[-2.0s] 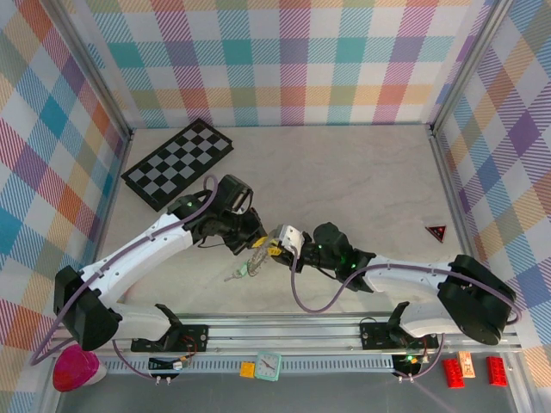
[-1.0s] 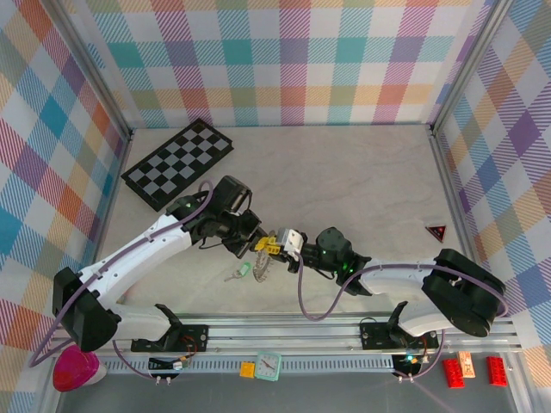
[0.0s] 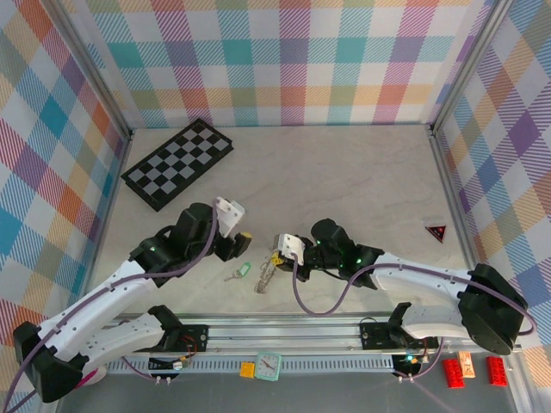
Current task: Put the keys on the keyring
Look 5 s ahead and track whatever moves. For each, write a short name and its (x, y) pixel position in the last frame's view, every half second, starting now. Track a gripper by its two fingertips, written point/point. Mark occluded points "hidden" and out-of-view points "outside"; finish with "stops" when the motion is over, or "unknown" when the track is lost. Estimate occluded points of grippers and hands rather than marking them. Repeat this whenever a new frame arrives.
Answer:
large metal keyring: (267, 270) (271, 273) (273, 273) (276, 270) (280, 268) (279, 269) (279, 270) (280, 271) (279, 273) (280, 275) (281, 271)
robot's left gripper: (231, 221)/(247, 235) (257, 251)/(260, 265) (269, 257)/(270, 262) (274, 257)/(274, 257) (279, 255)/(279, 255) (278, 256)/(279, 256) (278, 257)/(278, 259) (278, 258)/(278, 258) (278, 260)/(278, 260) (278, 262)/(278, 263) (276, 258)/(276, 258)
robot's right gripper: (272, 261)/(272, 260) (275, 263)/(275, 262) (274, 262)/(274, 262) (280, 267)/(281, 253) (283, 260)/(284, 252) (283, 257)/(284, 250) (279, 256)/(279, 256) (279, 257)/(279, 256) (284, 268)/(285, 257) (284, 265)/(284, 256) (288, 261)/(288, 253)

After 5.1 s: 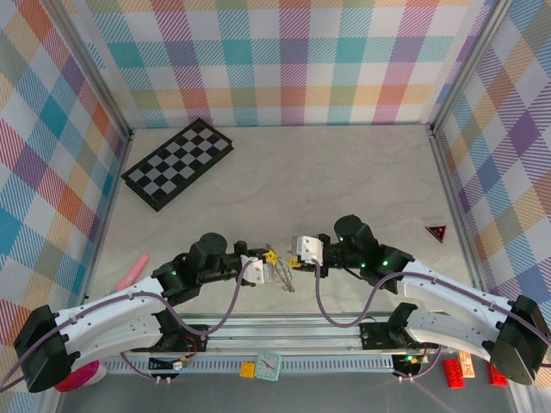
large metal keyring: (282, 270) (280, 271) (279, 271) (279, 271) (282, 271) (281, 271) (278, 265) (257, 241) (235, 230) (214, 223) (217, 222)
robot's left gripper: (276, 258)/(276, 258) (276, 258)/(276, 258) (277, 258)/(277, 258) (278, 259)/(278, 259) (277, 258)/(278, 259) (277, 258)/(277, 259) (275, 254)/(275, 254) (249, 224)/(249, 224) (209, 212)/(209, 212) (197, 212)/(197, 212) (200, 210)/(200, 210)
robot's right gripper: (287, 261)/(288, 252) (284, 262)/(285, 253) (282, 262)/(282, 256) (282, 260)/(282, 259) (282, 260)/(282, 259) (282, 260)/(282, 259) (288, 260)/(290, 246) (283, 256)/(289, 245) (251, 277)/(260, 272) (236, 278)/(244, 273) (238, 280)/(245, 276)

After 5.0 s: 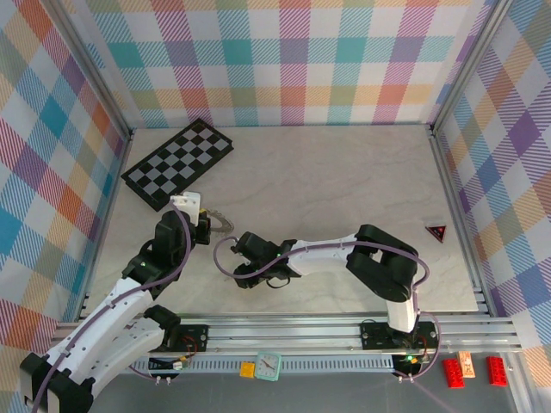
large metal keyring: (217, 222) (217, 222) (218, 223) (231, 228) (247, 231) (250, 231) (250, 231) (250, 231) (251, 232) (255, 240) (265, 253)
key with green tag: (239, 272) hidden hidden (251, 275) hidden (288, 283) (287, 283) (287, 282) (288, 283) (285, 258) (284, 245)
robot's left gripper: (200, 210)/(200, 210) (200, 210)/(200, 210) (199, 210)/(199, 210) (218, 216)/(218, 216) (244, 218)/(244, 218) (243, 217)/(243, 217) (242, 217)/(242, 217) (242, 217)/(242, 217) (242, 217)/(242, 217) (248, 223)/(248, 223) (265, 247)/(265, 247)
robot's right gripper: (238, 280)/(245, 276) (237, 279)/(242, 276) (238, 274)/(239, 274) (266, 283)/(266, 282) (290, 289)/(291, 289) (292, 285)/(292, 285) (289, 285)/(292, 284) (289, 286)/(292, 284) (290, 284)/(290, 284) (293, 253)/(294, 253) (290, 245)/(290, 245)

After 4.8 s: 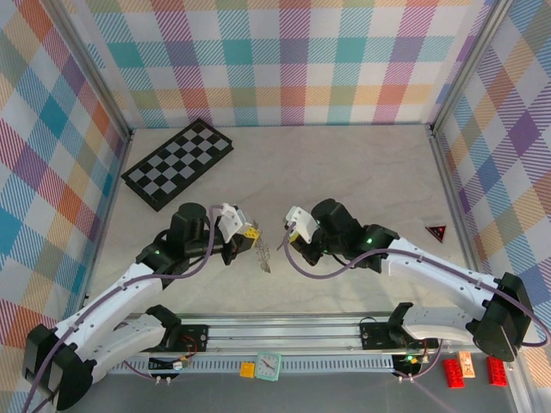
large metal keyring: (262, 248) (271, 260) stops
robot's left gripper: (258, 235)/(258, 235) (269, 251)/(269, 251) stops
robot's right gripper: (292, 241)/(292, 240) (284, 249)/(284, 249) (275, 254)/(275, 253) (283, 253)/(283, 253) (282, 254)/(282, 253) (282, 251)/(282, 251) stops

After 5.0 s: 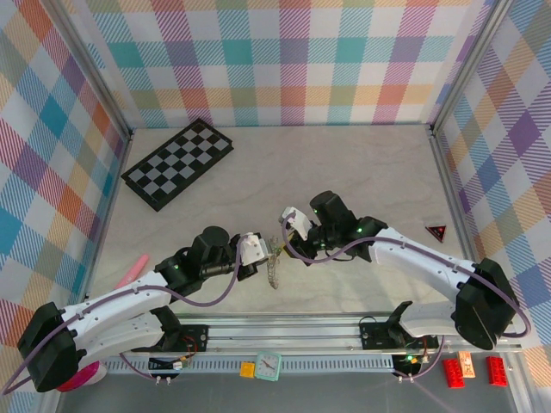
large metal keyring: (273, 263) (275, 264) (278, 264) (280, 270) (282, 270) (281, 269) (279, 269) (279, 268) (278, 266) stops
key with green tag: (280, 249) (292, 258) (304, 267) stops
robot's right gripper: (282, 249)/(283, 248) (296, 259)/(297, 258) (293, 253)/(297, 243) (286, 261)/(286, 253) (281, 257)/(281, 253) (283, 260)/(283, 256) (282, 257)/(282, 257) (281, 256)/(281, 255) (290, 245)/(296, 237) (306, 267)/(316, 267) (303, 267)/(310, 267)

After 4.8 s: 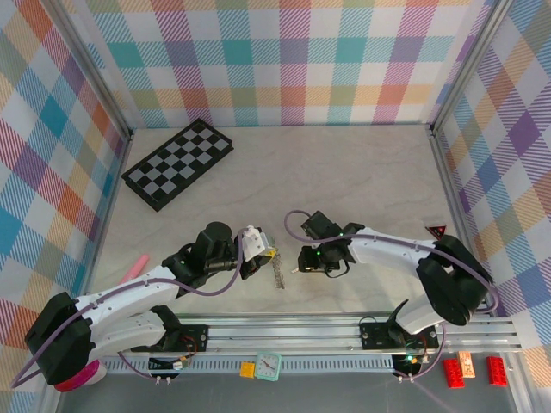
key with green tag: (304, 267) (304, 267) (304, 267) (303, 267) (303, 267) (298, 267) (292, 267) (285, 264) (280, 260) (278, 257) (277, 255)
robot's right gripper: (303, 267)/(311, 268) (303, 266)/(309, 266) (302, 268)/(308, 267) (305, 268)/(309, 267) (304, 267)/(307, 267) (308, 255)/(308, 255) (292, 255)/(292, 255) (285, 260)/(285, 260) (280, 256)/(280, 255) (279, 251)/(280, 250) (277, 249)/(278, 248)

